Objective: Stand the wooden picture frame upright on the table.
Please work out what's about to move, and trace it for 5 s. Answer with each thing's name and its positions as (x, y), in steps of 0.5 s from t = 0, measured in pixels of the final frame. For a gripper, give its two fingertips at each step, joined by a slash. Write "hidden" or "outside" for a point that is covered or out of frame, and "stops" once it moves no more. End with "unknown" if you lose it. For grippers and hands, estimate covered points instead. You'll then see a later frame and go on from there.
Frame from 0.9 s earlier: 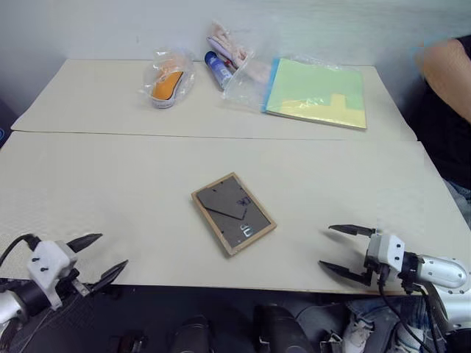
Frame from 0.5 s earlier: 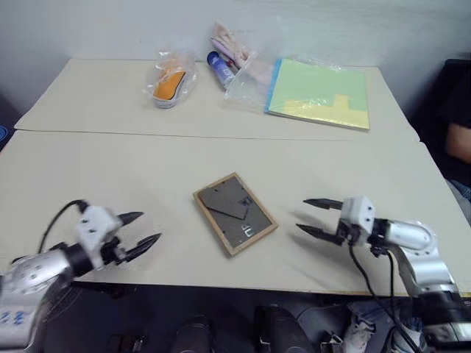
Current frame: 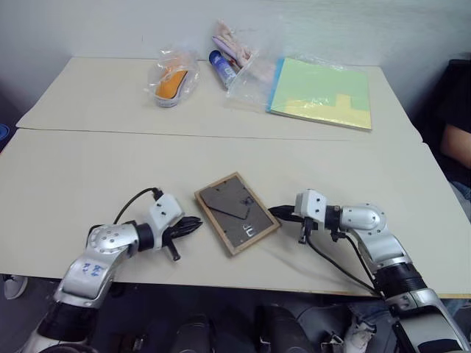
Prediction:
wooden picture frame: (238, 213) (238, 213) (238, 213) (240, 212) (245, 205) (230, 180) (238, 188) (242, 193) (229, 197) (233, 201) (239, 191)
left gripper: (200, 218)/(202, 223) (193, 228)/(195, 229) (197, 237)/(199, 236) (225, 229)/(228, 226) (231, 221)/(234, 219) (215, 204)/(218, 201) (221, 212)/(224, 211) (223, 214)/(226, 213) (208, 212)/(211, 210) (211, 213)/(215, 211) (206, 200)/(210, 196)
right gripper: (268, 209)/(269, 211) (271, 217)/(271, 219) (271, 226)/(272, 228) (266, 225)/(266, 227) (269, 223)/(269, 225) (278, 197)/(275, 211) (255, 182)/(243, 211) (259, 186)/(243, 226) (276, 176)/(272, 213) (254, 183)/(257, 208) (253, 180)/(256, 198)

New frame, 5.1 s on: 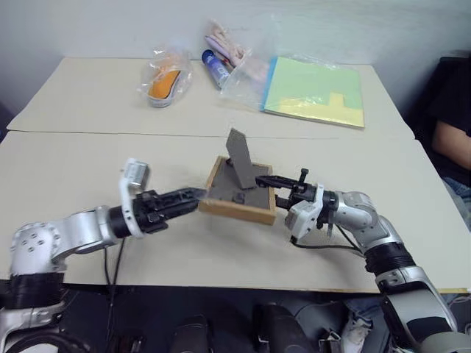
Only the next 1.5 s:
wooden picture frame: (240, 189) (257, 179) (249, 193) (252, 193)
left gripper: (205, 197)/(209, 192) (162, 202)/(177, 235) (167, 201)/(181, 236) (154, 210)/(169, 243)
right gripper: (255, 179)/(258, 196) (268, 194)/(260, 204) (260, 203)/(252, 213) (269, 196)/(266, 224)

